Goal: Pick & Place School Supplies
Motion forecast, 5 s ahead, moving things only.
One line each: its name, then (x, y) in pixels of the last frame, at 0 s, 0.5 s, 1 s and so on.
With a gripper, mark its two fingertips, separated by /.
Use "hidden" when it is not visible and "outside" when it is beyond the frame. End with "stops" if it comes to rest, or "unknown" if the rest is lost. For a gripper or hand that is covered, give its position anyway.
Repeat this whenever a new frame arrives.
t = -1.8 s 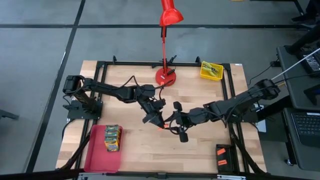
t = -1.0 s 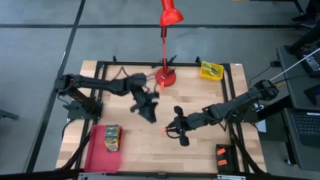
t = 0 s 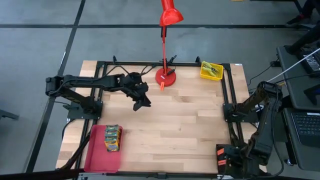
robot's left gripper: (151, 104)/(151, 106) (157, 89)/(159, 93) (161, 88)/(165, 91) (165, 85)/(168, 88) (160, 84)/(164, 85) (161, 89)/(161, 89) (157, 85)/(161, 86) (153, 86)/(159, 86) (152, 88)/(157, 87) (152, 89)/(155, 89) (154, 90)/(156, 90)
robot's right gripper: (232, 164)/(232, 163) (224, 152)/(228, 146) (208, 141)/(212, 137) (207, 142)/(211, 138) (210, 145)/(212, 141) (208, 145)/(210, 141) (205, 143)/(207, 139) (204, 144)/(207, 140) stops

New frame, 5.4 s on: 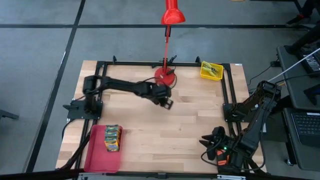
orange highlighter: hidden (171, 128) (172, 129) (172, 130) (173, 132) (188, 140) (213, 155) (224, 160) (230, 163) stops
robot's left gripper: (161, 101)/(164, 102) (170, 125)/(171, 127) (170, 131)/(170, 133) (171, 132)/(172, 134) (173, 131)/(173, 133) (159, 115)/(161, 120) (147, 96)/(149, 102) (149, 93)/(152, 99) (146, 94)/(146, 99) (133, 78)/(133, 83) (120, 89)/(119, 93)
robot's right gripper: (200, 141)/(202, 137) (187, 134)/(189, 128) (177, 134)/(178, 128) (174, 134)/(174, 127) (173, 133)/(173, 131) (183, 140)/(183, 139) (219, 157)/(219, 156) (227, 164)/(229, 160) (208, 155)/(210, 149) (197, 126)/(199, 122) (199, 112)/(201, 108)

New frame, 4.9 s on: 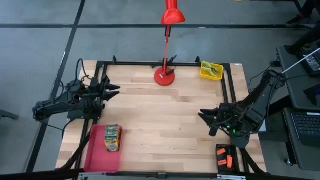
robot's left gripper: (121, 87)/(121, 91) (124, 96)/(124, 99) (128, 99)/(128, 102) stops
robot's right gripper: (198, 114)/(200, 111) (203, 104)/(204, 101) (203, 102)/(204, 99) (185, 120)/(186, 115) (172, 128)/(170, 123) (193, 119)/(192, 115) (199, 117)/(198, 113) (200, 114)/(199, 110) stops

